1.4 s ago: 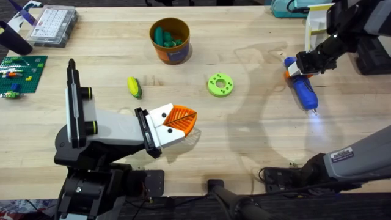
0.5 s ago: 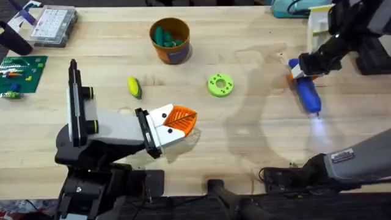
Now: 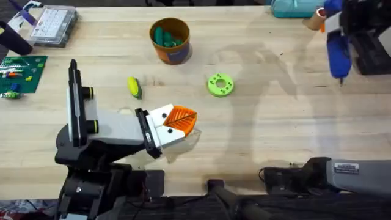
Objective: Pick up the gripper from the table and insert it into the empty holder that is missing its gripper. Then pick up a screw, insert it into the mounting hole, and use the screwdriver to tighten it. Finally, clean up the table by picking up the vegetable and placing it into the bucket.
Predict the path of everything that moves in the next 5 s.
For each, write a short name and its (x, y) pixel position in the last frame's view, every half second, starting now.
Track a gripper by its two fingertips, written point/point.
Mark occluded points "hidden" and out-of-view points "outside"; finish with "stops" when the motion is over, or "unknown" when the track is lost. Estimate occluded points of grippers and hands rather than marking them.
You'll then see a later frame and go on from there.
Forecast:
blue electric screwdriver: (337, 38) (335, 26) (333, 15) (331, 4) (273, 8) (206, 20) (151, 36) (130, 44) (127, 46) (126, 52) (126, 56)
robot's right gripper: (330, 30)/(332, 30) outside outside outside outside outside (125, 18)/(125, 14) (109, 44)/(109, 41) (111, 49)/(111, 46) (111, 58)/(112, 55) (112, 61)/(113, 59)

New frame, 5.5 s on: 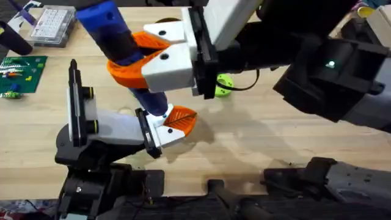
blue electric screwdriver: (125, 57) (125, 58) (125, 59) (125, 60) (125, 60) (125, 49) (125, 21) hidden hidden hidden hidden
robot's right gripper: (112, 64)/(112, 62) (112, 65)/(112, 62) (112, 66)/(113, 64) (112, 67)/(113, 64) (112, 68)/(113, 65) (102, 56)/(102, 53) outside outside (212, 24)/(213, 22) (222, 39)/(222, 37) (222, 42)/(222, 29)

